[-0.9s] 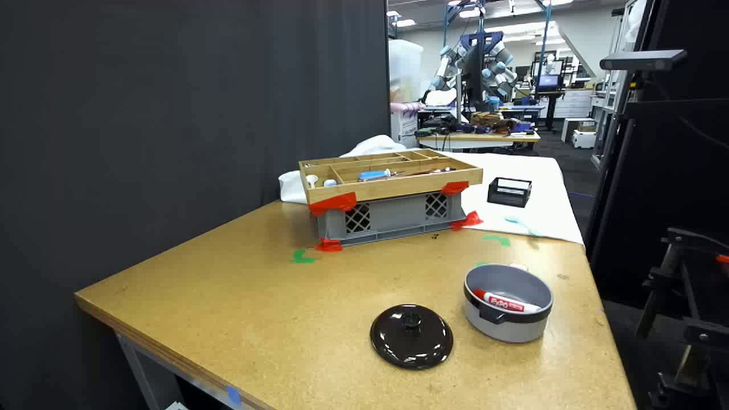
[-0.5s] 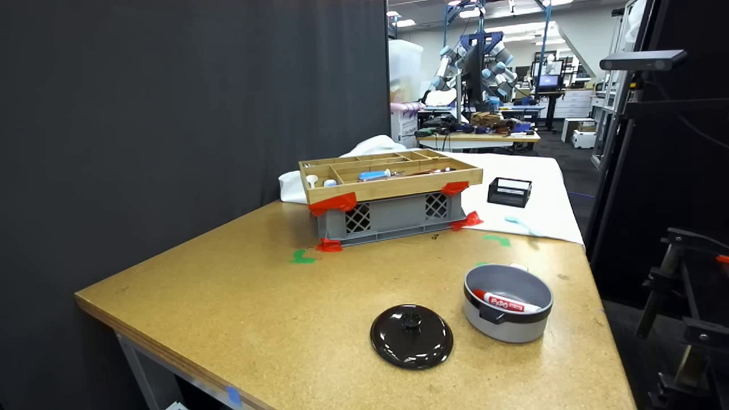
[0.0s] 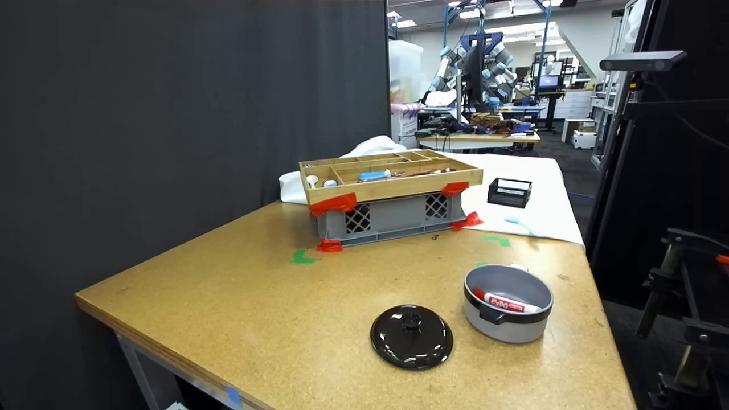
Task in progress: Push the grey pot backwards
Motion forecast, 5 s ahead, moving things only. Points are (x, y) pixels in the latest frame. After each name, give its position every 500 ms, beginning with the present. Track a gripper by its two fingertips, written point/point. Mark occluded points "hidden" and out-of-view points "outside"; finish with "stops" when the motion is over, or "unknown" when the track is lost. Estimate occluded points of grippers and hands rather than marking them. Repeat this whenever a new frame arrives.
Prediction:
grey pot: (508, 303) (508, 303) (508, 303) (508, 303) (508, 303) (508, 303) (508, 303) (495, 294) (480, 285) (458, 268) (451, 263)
red and white marker: (507, 302) (507, 302) (507, 302) (507, 302) (507, 302) (507, 302) (507, 302) (494, 293) (480, 284) (459, 267) (453, 262)
black robot gripper: outside (597, 97)/(615, 101) (586, 148)/(602, 146) (571, 191)/(589, 180) (562, 232)/(585, 215) (559, 278)/(589, 259) (556, 324)/(594, 304) (533, 329)/(567, 306) (506, 328)/(534, 301) (474, 295)/(500, 273) (469, 288)/(498, 271)

